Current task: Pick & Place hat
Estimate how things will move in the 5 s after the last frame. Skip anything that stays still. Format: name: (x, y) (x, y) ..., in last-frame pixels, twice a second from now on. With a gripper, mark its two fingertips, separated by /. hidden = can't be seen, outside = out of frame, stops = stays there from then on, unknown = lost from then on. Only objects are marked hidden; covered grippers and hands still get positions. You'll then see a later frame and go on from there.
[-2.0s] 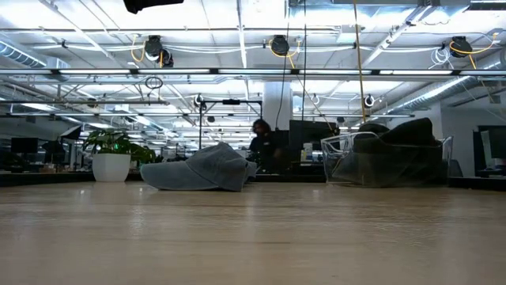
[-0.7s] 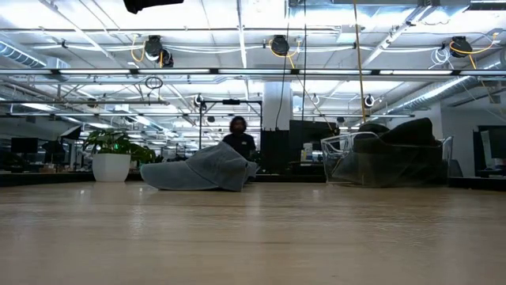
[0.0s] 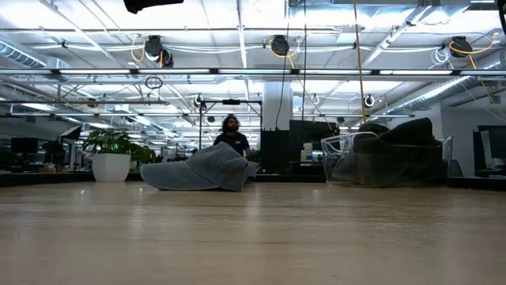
clear plastic bin: hidden hidden hidden hidden hidden hidden (501, 87) (501, 87) (501, 87) (494, 106) (492, 111)

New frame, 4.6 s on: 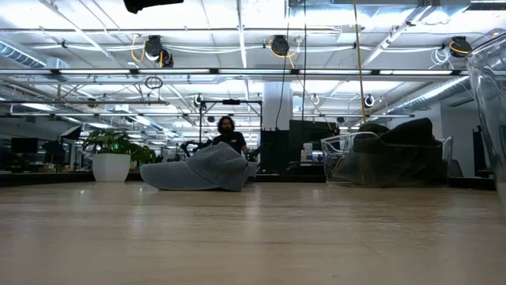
clear plastic bin: (492, 111) (492, 111) (487, 117) (480, 126) stops
robot's left gripper: outside outside outside outside outside outside outside outside outside outside (166, 87)/(181, 69)
robot's right gripper: outside outside (491, 82)/(491, 82) (458, 112)/(458, 112) outside outside outside (370, 26)/(370, 26) (379, 18)/(379, 18) (383, 41)/(383, 41) (379, 49)/(379, 49)

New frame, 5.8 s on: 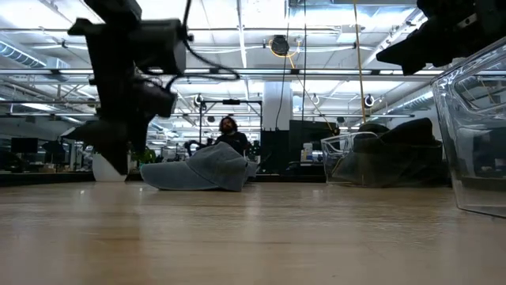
grey baseball cap: (201, 169) (201, 169) (201, 169) (217, 162) (239, 167) (242, 168) (243, 168) (248, 168) (253, 168) (262, 164) (274, 127)
robot's left gripper: (140, 154)/(124, 172) (148, 169)/(125, 194) (156, 169)/(135, 192) (162, 174)/(153, 186) (170, 186)/(170, 186) (184, 173)/(174, 188) (184, 159)/(169, 182) (198, 156)/(187, 178) (215, 153)/(206, 173) (217, 161)/(215, 166) (241, 116)/(241, 116)

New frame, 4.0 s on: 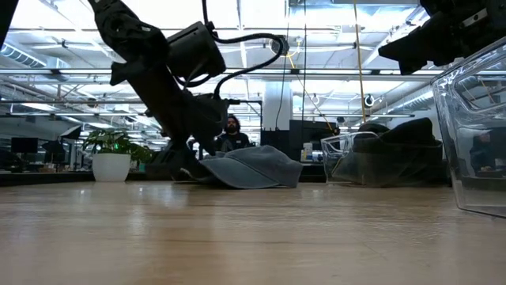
grey baseball cap: (253, 168) (262, 164) (274, 127) (284, 54) (284, 25) (282, 23) (282, 11) (277, 9) (278, 13) (277, 18) (283, 22)
robot's left gripper: (215, 153)/(206, 173) (217, 161)/(215, 166) (241, 116)/(241, 116) (230, 5)/(230, 6) outside outside outside outside outside outside outside
robot's right gripper: (381, 44)/(381, 44) (381, 44)/(381, 44) (380, 45)/(380, 45) (377, 42)/(377, 42) (357, 35)/(355, 38) (326, 33)/(323, 62) outside/(307, 9) outside outside/(305, 2) outside outside

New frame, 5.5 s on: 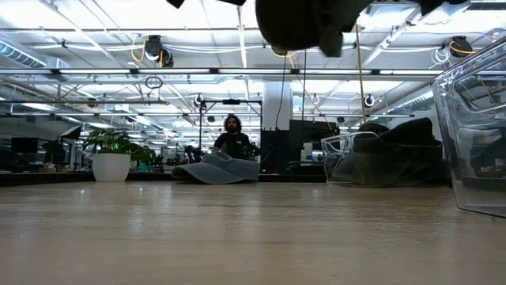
grey baseball cap: (310, 12) (323, 6) (364, 0) (376, 3) (407, 11) hidden (441, 13) (462, 11) hidden hidden hidden
robot's left gripper: outside (243, 12)/(246, 14) (250, 63)/(251, 63) outside outside stops

